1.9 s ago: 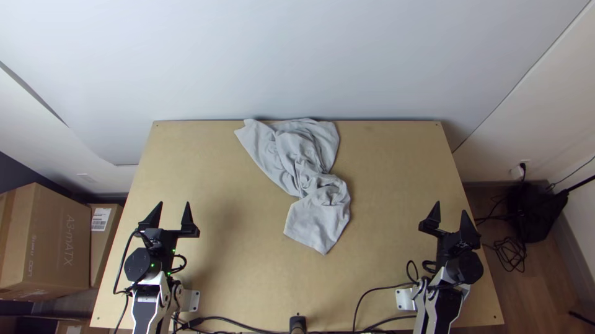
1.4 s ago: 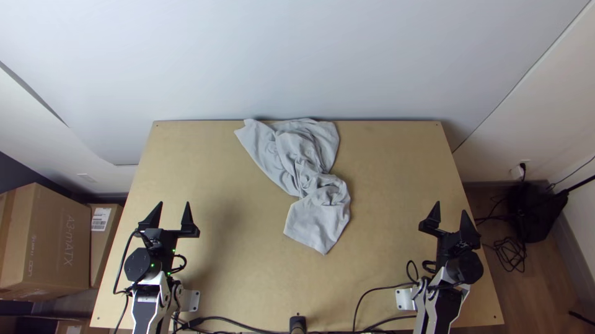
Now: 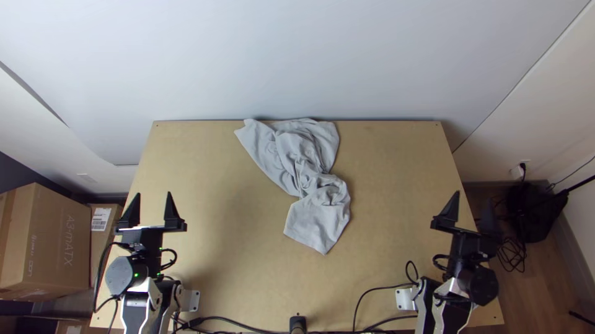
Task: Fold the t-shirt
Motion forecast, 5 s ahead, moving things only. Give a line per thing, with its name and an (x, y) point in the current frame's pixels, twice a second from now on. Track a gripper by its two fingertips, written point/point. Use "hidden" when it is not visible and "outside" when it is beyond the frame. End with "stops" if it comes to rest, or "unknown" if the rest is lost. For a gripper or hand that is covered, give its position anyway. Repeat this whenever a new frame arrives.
robot's left gripper: (142, 191)/(176, 192) (122, 142)/(161, 144) (137, 116)/(173, 116) (127, 132)/(161, 125) (120, 141)/(153, 130) (119, 147)/(150, 134) (120, 150)/(151, 137) (121, 153)/(152, 141) (170, 150)/(198, 145) (219, 134)/(244, 134) (234, 120)/(257, 121)
robot's right gripper: (457, 189)/(491, 198) (499, 135)/(542, 145) (463, 81)/(504, 83) (365, 97)/(396, 93) (323, 118)/(347, 120) (308, 138)/(330, 139) (304, 147)/(326, 149) (300, 154)/(321, 154) (327, 143)/(351, 146) (348, 167)/(375, 168) (346, 196)/(372, 189)

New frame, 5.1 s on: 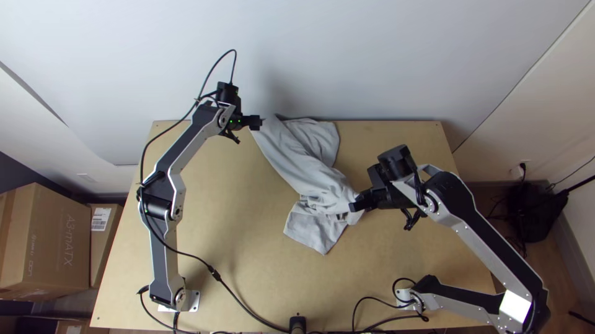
light grey t-shirt: (310, 178) (311, 182) (309, 184) (307, 186) (306, 187) (306, 187) (306, 187) (298, 182) (293, 178) (296, 184) (295, 184)
robot's left gripper: (237, 122)/(260, 123) (259, 126)/(281, 128) (267, 129)/(289, 132) (269, 129)/(290, 131) (276, 136)/(297, 134) (285, 144)/(307, 146) (282, 143)/(304, 147) (240, 121)/(264, 119) (208, 139)/(234, 134) (216, 180)/(240, 178) (215, 192)/(239, 189)
robot's right gripper: (343, 203)/(369, 194) (327, 236)/(349, 219) (308, 261)/(327, 238) (287, 273)/(304, 248) (282, 275)/(298, 250) (278, 275)/(295, 250) (276, 274)/(293, 249) (283, 245)/(303, 227) (298, 203)/(321, 191) (312, 193)/(335, 185) (319, 191)/(342, 185)

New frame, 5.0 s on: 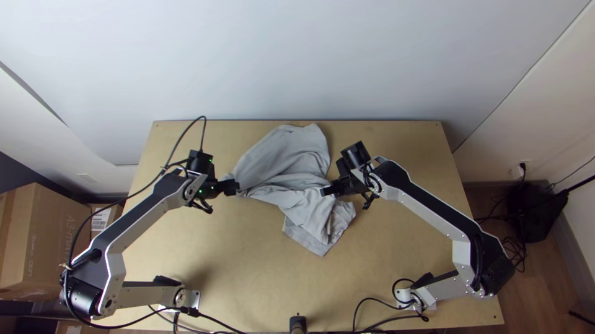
light grey t-shirt: (295, 184) (294, 184) (294, 184) (294, 183) (295, 181) (295, 175) (290, 155) (285, 135) (287, 157) (301, 236) (309, 253)
robot's left gripper: (215, 192)/(239, 189) (205, 190)/(224, 177) (213, 191)/(224, 170) (222, 187)/(232, 166) (225, 188)/(236, 168) (196, 173)/(210, 154) (166, 135)/(186, 120) (98, 94)/(131, 84) outside/(35, 130) (37, 173)/(79, 173) (184, 208)/(208, 209)
robot's right gripper: (319, 191)/(342, 185) (325, 193)/(347, 188) (328, 196)/(351, 190) (330, 197)/(353, 192) (334, 194)/(357, 190) (349, 170)/(373, 170) (388, 117)/(417, 118) (440, 56)/(474, 58) (559, 106)/outside (533, 145)/(573, 131) (396, 174)/(422, 172)

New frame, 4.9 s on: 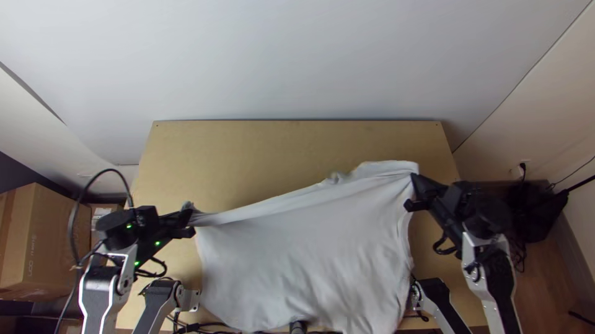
light grey t-shirt: (310, 257) (304, 237) (299, 217) (297, 202) (297, 201) stops
robot's left gripper: (178, 211)/(203, 212) (195, 191)/(217, 189) (202, 162)/(222, 158) (206, 142)/(225, 138) (196, 128)/(217, 121) (179, 130)/(202, 121) (169, 166)/(194, 161) (169, 186)/(195, 183) (176, 229)/(200, 239) (186, 247)/(203, 265) (196, 246)/(212, 265)
robot's right gripper: (401, 171)/(429, 169) (381, 161)/(404, 162) (367, 134)/(389, 137) (363, 116)/(384, 120) (382, 125)/(405, 132) (389, 193)/(415, 203) (377, 228)/(401, 235) (366, 234)/(389, 238) (364, 234)/(388, 238) (367, 233)/(391, 237) (367, 231)/(392, 236)

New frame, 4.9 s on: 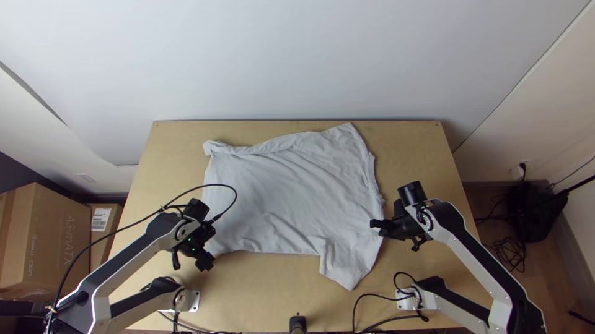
light grey t-shirt: (297, 199) (299, 194) (299, 183) (289, 150) (279, 116) (293, 147) (296, 221) (289, 261) (292, 247) (294, 223) (296, 204)
robot's left gripper: (194, 247)/(210, 266) (195, 233)/(214, 249) (175, 202)/(202, 210) (147, 146)/(179, 147) (96, 93)/(135, 88) outside/(43, 84) (23, 140)/(66, 133) (168, 194)/(195, 193) (188, 172)/(212, 171) (194, 151)/(216, 149) (199, 136)/(219, 132)
robot's right gripper: (367, 231)/(392, 236) (374, 228)/(398, 234) (377, 201)/(403, 203) (381, 135)/(410, 135) (408, 41)/(443, 44) (559, 61)/(590, 61) (502, 127)/(531, 120) (364, 179)/(388, 176) (352, 158)/(374, 160) (354, 128)/(375, 134) (353, 114)/(372, 119)

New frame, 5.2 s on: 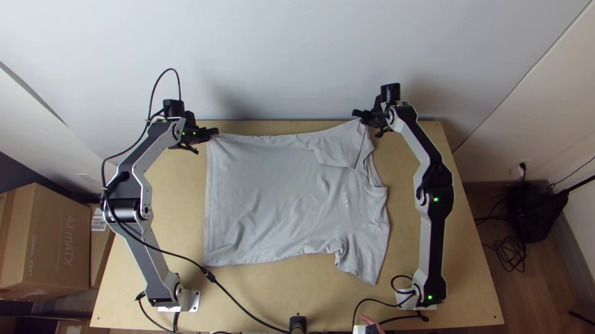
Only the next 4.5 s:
light grey t-shirt: (297, 199) (297, 201) (297, 205) (297, 208) stops
robot's left gripper: (199, 137)/(220, 133) (199, 146)/(219, 141) (197, 160)/(217, 156) (196, 170)/(217, 166) (198, 188)/(218, 184) (189, 184)/(211, 181) (180, 175)/(204, 173) (177, 171)/(201, 170) (176, 182)/(202, 184) (178, 229)/(200, 243)
robot's right gripper: (354, 115)/(373, 121) (357, 128)/(377, 134) (360, 137)/(381, 144) (362, 153)/(383, 160) (365, 162)/(386, 168) (384, 172)/(408, 181) (379, 222)/(403, 233) (375, 239)/(399, 248) (369, 245)/(393, 250) (367, 247)/(392, 252)

